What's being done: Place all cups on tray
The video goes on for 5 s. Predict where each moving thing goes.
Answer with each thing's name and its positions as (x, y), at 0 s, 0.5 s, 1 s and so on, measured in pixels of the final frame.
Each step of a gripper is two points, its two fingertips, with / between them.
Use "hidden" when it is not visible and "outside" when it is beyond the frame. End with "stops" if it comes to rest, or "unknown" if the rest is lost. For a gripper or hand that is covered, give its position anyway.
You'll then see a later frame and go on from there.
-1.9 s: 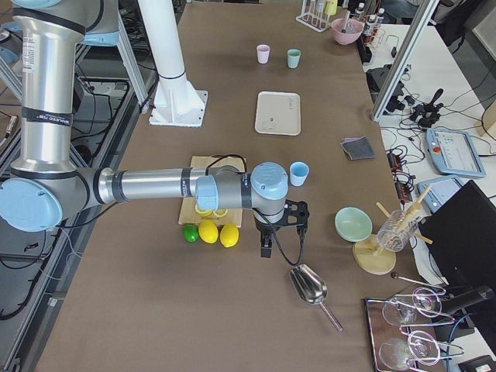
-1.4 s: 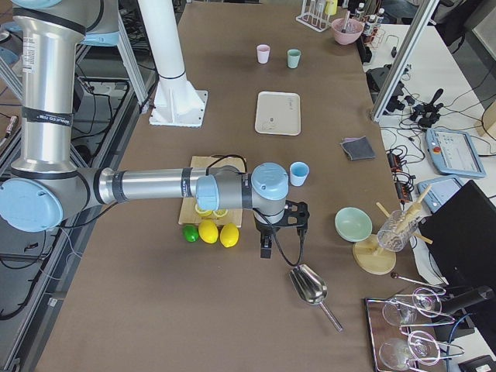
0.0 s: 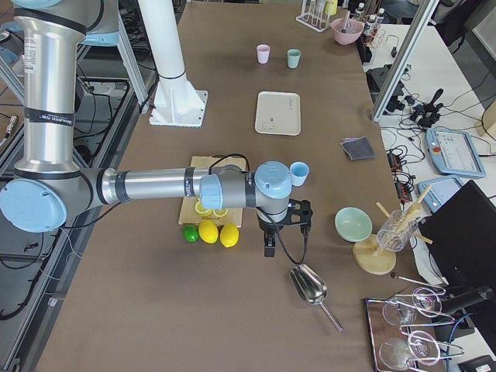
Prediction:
white cup: hidden hidden (263, 181) (263, 181) (263, 181) (263, 181) (263, 181) (263, 181) (265, 175) (268, 161) (271, 148)
robot's left gripper: outside outside outside outside outside outside (283, 7)/(284, 12) (284, 9)/(285, 14) (284, 10)/(285, 15) (284, 14)/(284, 19) (280, 29)/(280, 35)
robot's right gripper: (271, 225)/(270, 252) (271, 223)/(270, 249) (278, 201)/(278, 226) (280, 177)/(281, 199) (272, 171)/(273, 191) (268, 172)/(268, 191) (264, 175)/(263, 193) (262, 180)/(262, 196) (265, 184)/(265, 186) (266, 169)/(266, 170) (272, 152)/(272, 153)

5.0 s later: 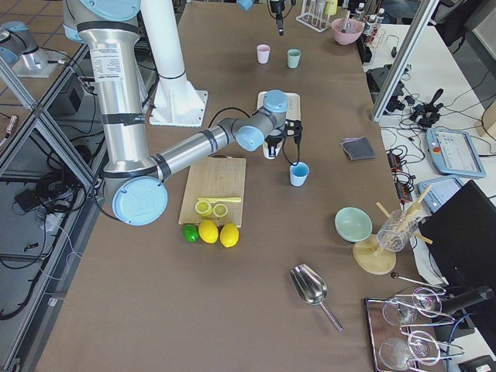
white cup: (271, 148) (276, 139) (281, 131) (285, 123) (285, 119) (286, 114) (282, 113) (274, 115) (268, 116) stops
pink cup: (263, 53) (263, 53) (263, 53) (264, 54) (267, 55) (271, 57) (275, 60) (281, 64) (284, 70) (280, 79) (276, 88)
robot's left gripper: (280, 29)/(280, 35) (271, 34)/(270, 41) (265, 37)/(264, 43) (266, 42)/(265, 49) (266, 48)/(266, 49) (267, 49)/(267, 49) (277, 53)/(277, 53) (283, 55)/(283, 55) (284, 63)/(284, 63) (274, 75)/(274, 76) (270, 86)/(270, 86)
robot's right gripper: (272, 152)/(272, 153) (280, 136)/(280, 137) (284, 130)/(284, 130) (284, 128)/(284, 129) (286, 123)/(286, 124) (286, 117)/(286, 117) (284, 116)/(284, 117) (271, 117)/(271, 118) (268, 121)/(268, 121) (270, 114)/(270, 120) (279, 99)/(277, 114)

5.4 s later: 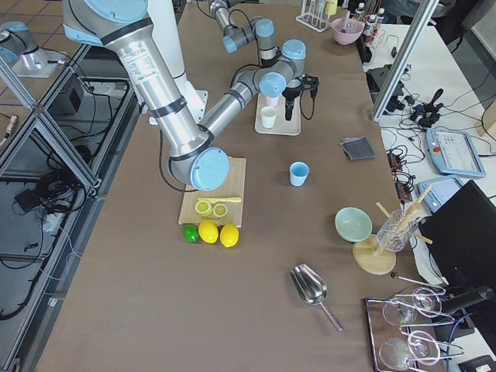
blue cup: (298, 174) (298, 174) (298, 174) (298, 174) (299, 169) (300, 156) (301, 144) (301, 126) (300, 115) (299, 107) (299, 104)
robot's left gripper: (272, 89)/(273, 90) (278, 77)/(279, 85) (287, 60)/(288, 69) (290, 54)/(290, 63) (295, 48)/(295, 57) (303, 26)/(302, 34) (308, 15)/(306, 24) (304, 25)/(302, 33) (296, 40)/(295, 48) (297, 44)/(296, 53) (297, 48)/(296, 54)
robot's right gripper: (290, 104)/(288, 119) (303, 123)/(304, 140) (303, 159)/(306, 176) (300, 169)/(303, 187) (297, 172)/(299, 186) (298, 172)/(298, 173) (302, 151)/(302, 151) (300, 125)/(300, 126) (298, 115)/(299, 115) (299, 112)/(299, 112) (299, 109)/(299, 110)

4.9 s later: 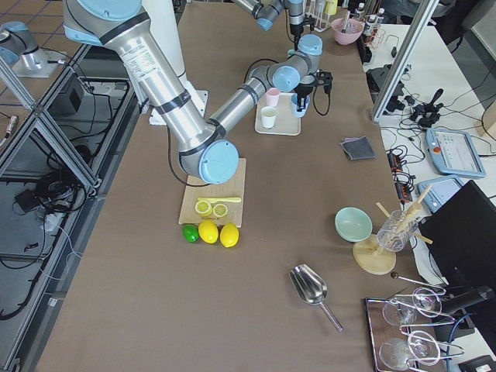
blue cup: (299, 105) (300, 101) (299, 100) (294, 105) (290, 111) (289, 115) (290, 116) (291, 117) (291, 117) hidden hidden
green cup: (294, 58) hidden hidden hidden (305, 67) hidden (288, 91) (290, 94) stops
robot's left gripper: (297, 47)/(296, 54) (297, 51)/(297, 52) (298, 50)/(298, 50) (306, 47)/(306, 47) (304, 57)/(304, 57) (295, 72)/(295, 72) (290, 80)/(290, 81) (291, 86)/(291, 86) (292, 87)/(292, 88) (295, 73)/(296, 79) (305, 37)/(303, 45)
robot's right gripper: (299, 110)/(299, 110) (299, 106)/(299, 107) (300, 102)/(300, 102) (298, 106)/(298, 107) (290, 114)/(290, 115) (288, 119)/(288, 120) (295, 113)/(294, 119) (303, 100)/(302, 115) (307, 101)/(305, 116) (310, 113)/(310, 129) (314, 151)/(316, 169)

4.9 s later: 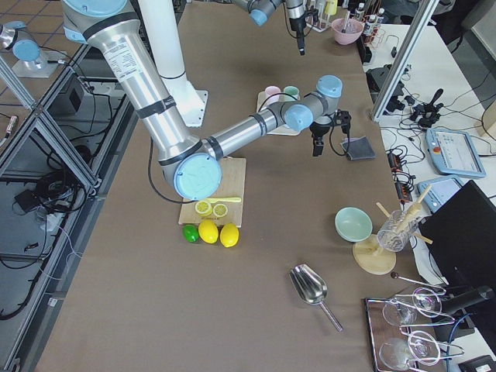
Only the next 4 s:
robot's left gripper: (302, 47)/(302, 54) (307, 15)/(304, 24) outside/(293, 5) outside/(285, 1) stops
robot's right gripper: (313, 138)/(315, 155) (308, 190)/(312, 211) (289, 234)/(292, 259) (285, 239)/(286, 266) (280, 225)/(281, 252) stops

